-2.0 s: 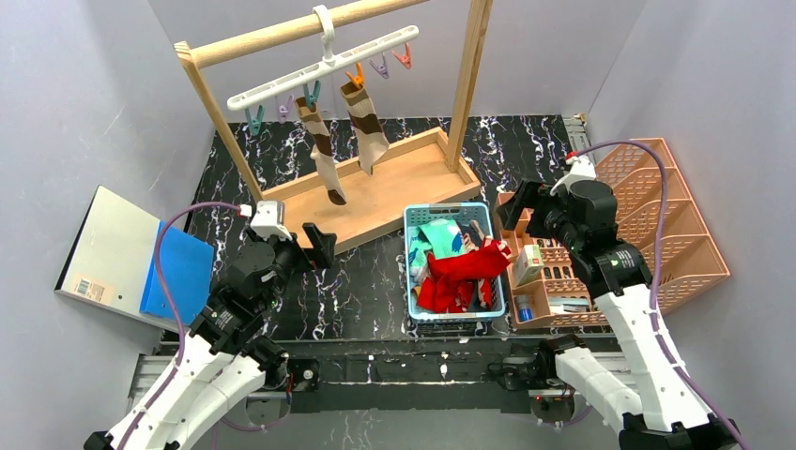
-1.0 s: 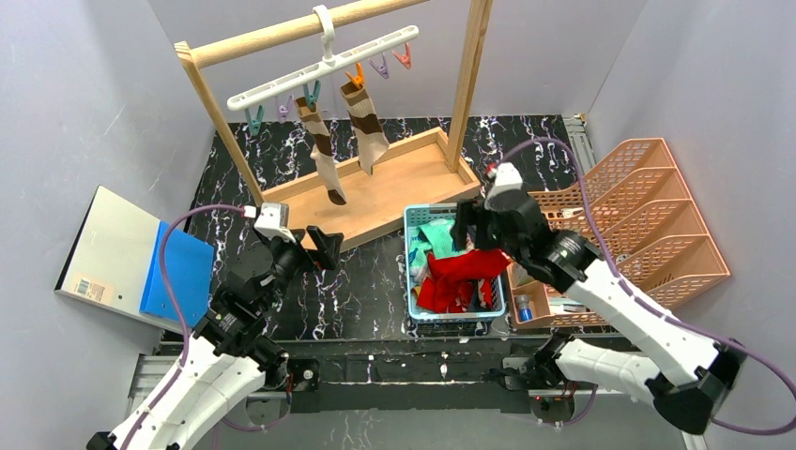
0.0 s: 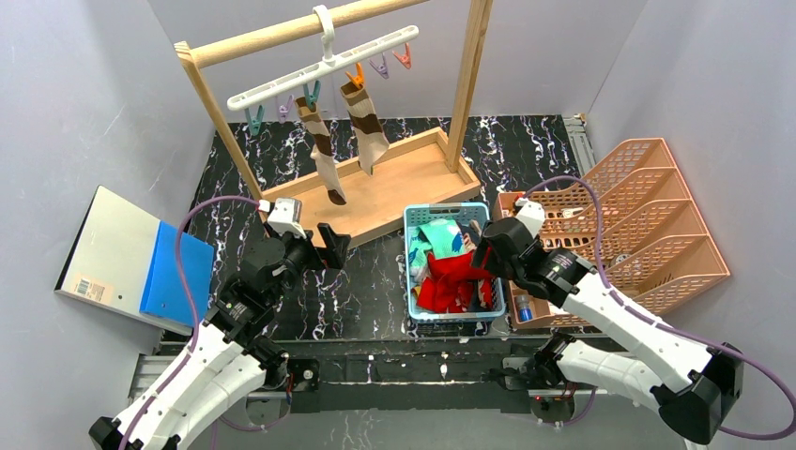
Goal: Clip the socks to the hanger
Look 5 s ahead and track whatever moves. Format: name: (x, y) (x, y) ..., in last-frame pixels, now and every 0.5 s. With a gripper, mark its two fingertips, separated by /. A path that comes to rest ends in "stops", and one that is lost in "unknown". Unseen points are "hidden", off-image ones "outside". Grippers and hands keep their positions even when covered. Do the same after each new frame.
robot's left gripper: (309, 229)/(347, 237) (311, 228)/(349, 237) (311, 228)/(349, 236) (313, 227)/(350, 237) (312, 226)/(350, 235) (313, 227)/(350, 236) (314, 227)/(351, 237) (317, 228)/(354, 239) (318, 228)/(354, 239) (317, 228)/(353, 239) (350, 214)/(378, 243)
robot's right gripper: (475, 255)/(501, 263) (450, 243)/(477, 244) (433, 237)/(457, 235) (447, 237)/(454, 237) (449, 205)/(449, 205) (455, 239)/(455, 239) (443, 250)/(461, 256) (448, 289)/(466, 293) (438, 283)/(444, 285) (436, 270)/(436, 270) (452, 264)/(452, 264)

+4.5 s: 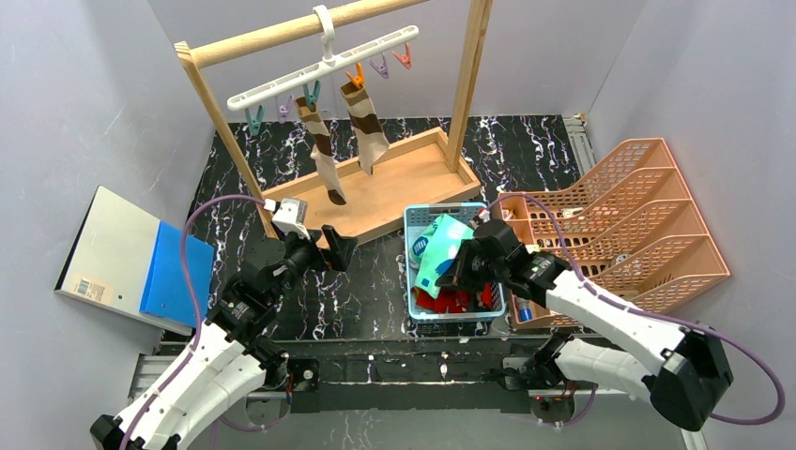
mint green patterned sock: (439, 252) (438, 251) (436, 249) (435, 247) (434, 246) (432, 244) (431, 242) stops
robot's left gripper: (318, 228)/(354, 239) (337, 215)/(368, 238) (368, 216)/(385, 251) (380, 222)/(391, 255) (388, 234)/(394, 262) (397, 239)/(400, 259) (403, 244)/(404, 246) (396, 241)/(396, 244) (394, 227)/(396, 229) (387, 222)/(389, 224) (390, 213)/(392, 215)
robot's right gripper: (438, 283)/(438, 283) (450, 256)/(450, 256) (445, 274)/(445, 274) (420, 266)/(420, 266) (423, 250)/(423, 250) (421, 246)/(421, 246) (421, 249)/(421, 249) (446, 219)/(459, 226) (476, 211)/(494, 210) (470, 176)/(499, 173) (470, 148)/(510, 137)

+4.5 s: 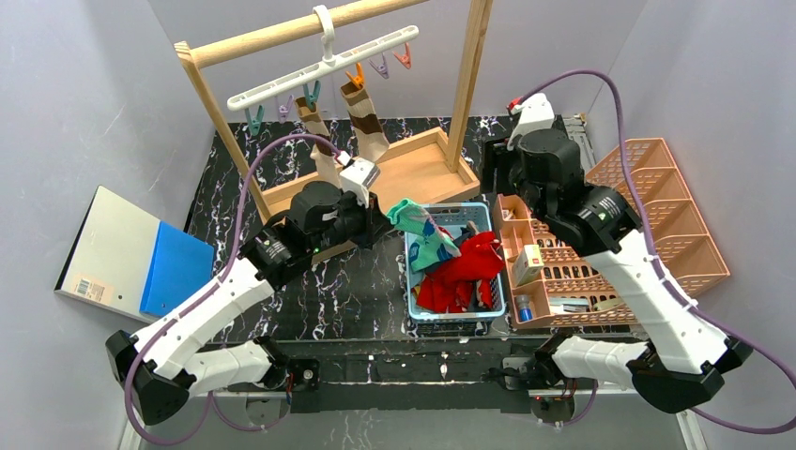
robot's left gripper: (389, 220)/(391, 222) (390, 211)/(392, 213) (398, 212)/(400, 214) (402, 218)/(404, 220) (402, 218)/(404, 220) (392, 195)/(406, 215) (383, 207)/(395, 242) (403, 216)/(408, 243) (409, 232)/(410, 235) (396, 196)/(397, 199) (402, 186)/(404, 189)
robot's right gripper: (480, 165)/(511, 160) (456, 139)/(498, 129) (426, 183)/(451, 173) (416, 203)/(434, 195) (425, 204)/(428, 203) (433, 188)/(433, 188) (436, 202)/(436, 202) (428, 220)/(428, 220) (426, 222)/(427, 221) (437, 201)/(454, 196) (417, 186)/(431, 187)

